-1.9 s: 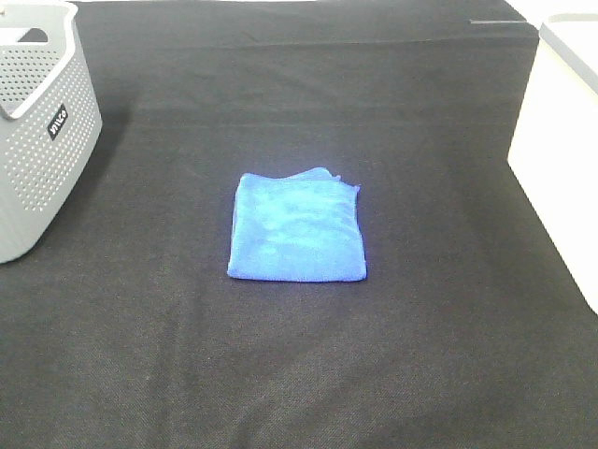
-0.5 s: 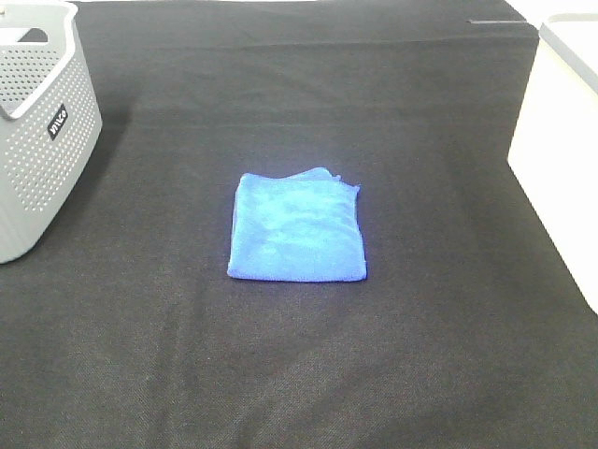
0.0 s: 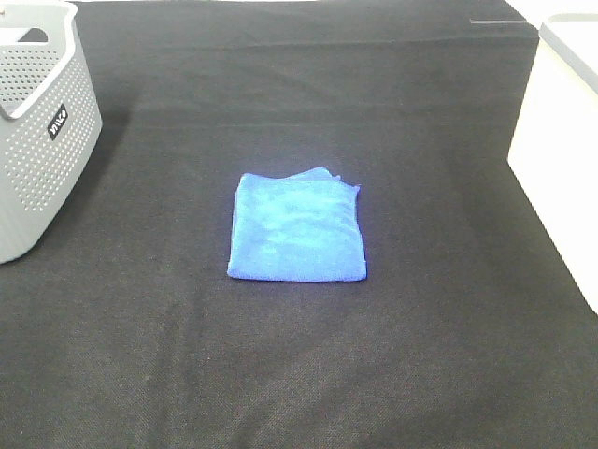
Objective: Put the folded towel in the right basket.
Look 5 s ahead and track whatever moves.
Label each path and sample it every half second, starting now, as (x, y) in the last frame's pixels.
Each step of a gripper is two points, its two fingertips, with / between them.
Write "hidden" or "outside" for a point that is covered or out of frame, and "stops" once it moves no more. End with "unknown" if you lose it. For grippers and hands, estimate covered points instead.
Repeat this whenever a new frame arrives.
black robot gripper: outside outside outside outside outside outside (376, 61)/(448, 107) (358, 128)/(427, 164) (340, 176)/(404, 207) (325, 201)/(383, 232) (303, 210)/(340, 228)

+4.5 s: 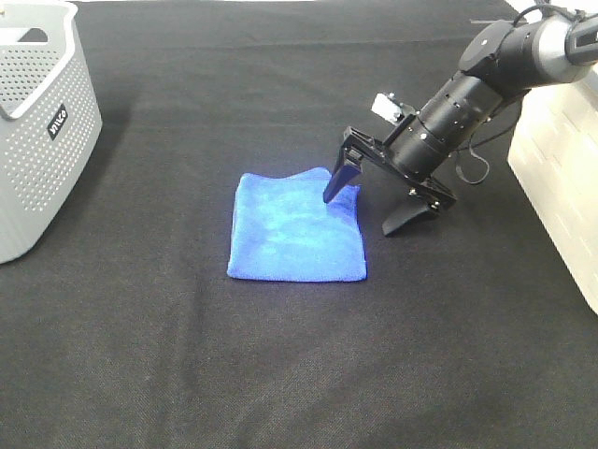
folded blue towel: (296, 227) (290, 227) (285, 227) (299, 140) (366, 6) hidden hidden hidden hidden hidden hidden
black robot gripper: (326, 200)/(386, 232) (304, 210)/(343, 228) (282, 219)/(300, 225) (275, 156)/(284, 157) outside outside outside outside outside outside outside

